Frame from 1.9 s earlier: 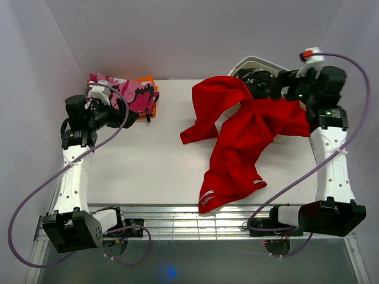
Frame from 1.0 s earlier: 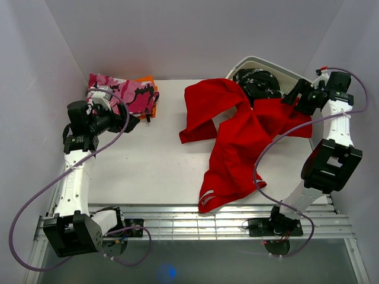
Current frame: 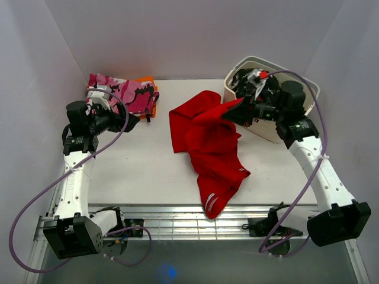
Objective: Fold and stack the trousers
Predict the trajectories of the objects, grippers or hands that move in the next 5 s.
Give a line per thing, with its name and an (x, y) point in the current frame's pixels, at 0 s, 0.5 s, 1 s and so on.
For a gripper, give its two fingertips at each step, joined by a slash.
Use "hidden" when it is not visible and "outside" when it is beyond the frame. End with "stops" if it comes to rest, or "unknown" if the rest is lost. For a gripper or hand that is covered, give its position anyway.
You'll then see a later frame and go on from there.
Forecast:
cream laundry basket: (271, 98) (271, 98) (271, 98) (280, 91) (281, 89) (282, 87) stops
black and white patterned trousers: (264, 91) (264, 91) (264, 91) (272, 86) (273, 84) (275, 82) stops
robot's left gripper: (123, 115)/(139, 118) (124, 116)/(139, 119) (127, 119)/(141, 122) (127, 119)/(141, 123) (151, 120)/(164, 126) (167, 125)/(180, 128) (170, 129)/(171, 130) (147, 163)/(147, 163) (111, 159)/(111, 159) (102, 149)/(102, 149) (105, 136)/(110, 143)
robot's right gripper: (221, 114)/(221, 114) (224, 129)/(233, 121) (265, 132)/(268, 131) (282, 117)/(289, 116) (266, 109)/(283, 103) (236, 174)/(242, 157) (238, 167)/(238, 166) (277, 148)/(278, 147) (283, 141)/(283, 140) (287, 139)/(288, 135) (282, 137)/(290, 126)

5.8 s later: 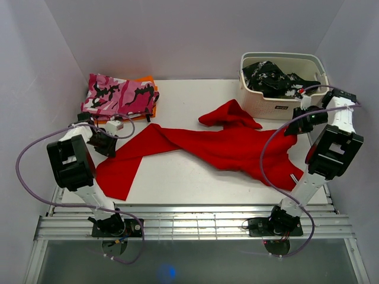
red trousers: (217, 148) (225, 131) (218, 147) (213, 157) (213, 157) (214, 153) (213, 155) (210, 156) (207, 157) (205, 158) (190, 165)
robot's left gripper: (112, 154)/(115, 156) (99, 132)/(99, 132) (102, 151)/(106, 156) (96, 120)/(107, 132) (95, 140)/(105, 147) (102, 140)/(102, 140) (76, 134)/(76, 134) (85, 130)/(99, 144) (198, 105)/(205, 120) (220, 108)/(227, 118) (177, 95)/(177, 95)
robot's right gripper: (285, 135)/(285, 135) (295, 113)/(295, 113) (285, 152)/(285, 152) (285, 162)/(285, 162) (285, 161)/(285, 161) (280, 126)/(280, 126) (275, 164)/(275, 164) (268, 183)/(268, 183) (268, 183)/(268, 183) (269, 180)/(269, 180) (273, 171)/(273, 171)

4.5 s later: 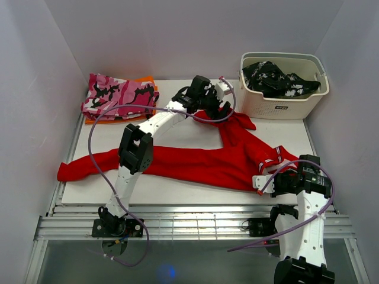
red trousers: (204, 158) (189, 166) (173, 174) (169, 176) (169, 176) (169, 175) (178, 167) (184, 162) (184, 162) (195, 164) (201, 165)
robot's left gripper: (219, 109)/(227, 120) (183, 99)/(183, 99) (119, 105)/(119, 105) (105, 133)/(105, 133) (107, 133)/(107, 133) (107, 133)/(107, 133) (107, 133)/(107, 133) (108, 136)/(110, 136) (113, 133)/(127, 139) (117, 169)/(127, 177) (106, 182)/(110, 185)
robot's right gripper: (269, 180)/(269, 180) (273, 171)/(273, 171) (277, 177)/(277, 177) (293, 181)/(291, 166) (271, 112)/(279, 97) (226, 135)/(237, 127) (235, 135)/(235, 135) (272, 147)/(277, 143) (276, 136)/(289, 129) (275, 172)/(288, 166) (298, 170)/(299, 170)

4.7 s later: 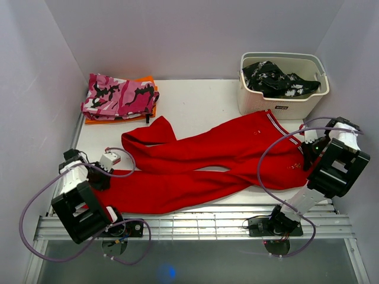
red trousers: (201, 165) (201, 166) (201, 165) (203, 153) (207, 144) (207, 157) (207, 164) (207, 164) (207, 164) (209, 165) (214, 169)
robot's left gripper: (107, 185)/(109, 186) (87, 158)/(95, 166) (85, 164)/(92, 174) (87, 165)/(87, 165) (61, 117)/(61, 117) (68, 173)/(68, 173) (44, 161)/(61, 174) (79, 134)/(92, 140) (82, 141)/(97, 143) (80, 141)/(96, 141) (74, 130)/(90, 133)
robot's right gripper: (304, 170)/(305, 170) (304, 172)/(305, 172) (306, 171)/(306, 171) (305, 172)/(305, 172) (302, 169)/(302, 169) (303, 187)/(303, 187) (304, 184)/(319, 175) (235, 128)/(244, 112) (151, 130)/(156, 114) (134, 136)/(136, 130) (156, 136)/(156, 136)

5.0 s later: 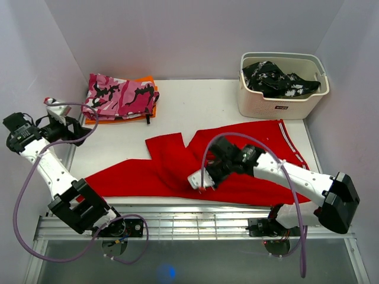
red trousers: (214, 169) (214, 173) (214, 174) (213, 173) (208, 171) (197, 165) stops
robot's left gripper: (77, 119)/(92, 129) (154, 139)/(157, 155) (175, 145)/(182, 157) (179, 151)/(179, 151) (139, 122)/(139, 122) (73, 126)/(73, 126) (79, 129)/(79, 129) (74, 127)/(89, 130) (101, 138)/(109, 140) (97, 168)/(107, 174) (46, 190)/(65, 188)
robot's right gripper: (205, 179)/(205, 179) (227, 199)/(227, 199) (225, 198)/(225, 198) (228, 196)/(220, 178) (249, 145)/(258, 128) (261, 154)/(269, 145) (272, 153)/(285, 145) (275, 143)/(288, 132) (272, 133)/(282, 125) (274, 155)/(283, 147) (268, 153)/(276, 141)

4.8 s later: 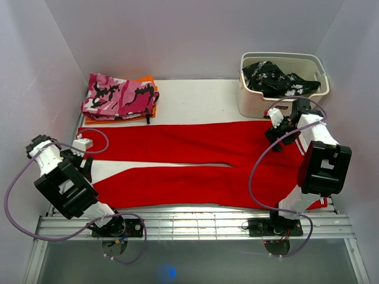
red trousers: (195, 164) (195, 164) (195, 164) (198, 162) (203, 158) (202, 159) (199, 164) (197, 168) stops
robot's left gripper: (78, 176)/(91, 181) (45, 209)/(63, 202) (61, 210)/(73, 201) (65, 199)/(65, 199) (59, 125)/(59, 125) (76, 183)/(76, 183) (67, 202)/(67, 202) (48, 170)/(63, 171) (81, 164)/(86, 165) (96, 134)/(100, 135) (104, 142)/(107, 142)
robot's right gripper: (273, 151)/(283, 141) (269, 174)/(276, 163) (271, 185)/(276, 173) (274, 191)/(280, 179) (278, 191)/(284, 182) (283, 193)/(289, 184) (286, 194)/(291, 184) (279, 172)/(284, 163) (267, 182)/(270, 177) (262, 142)/(265, 138) (260, 154)/(263, 151)

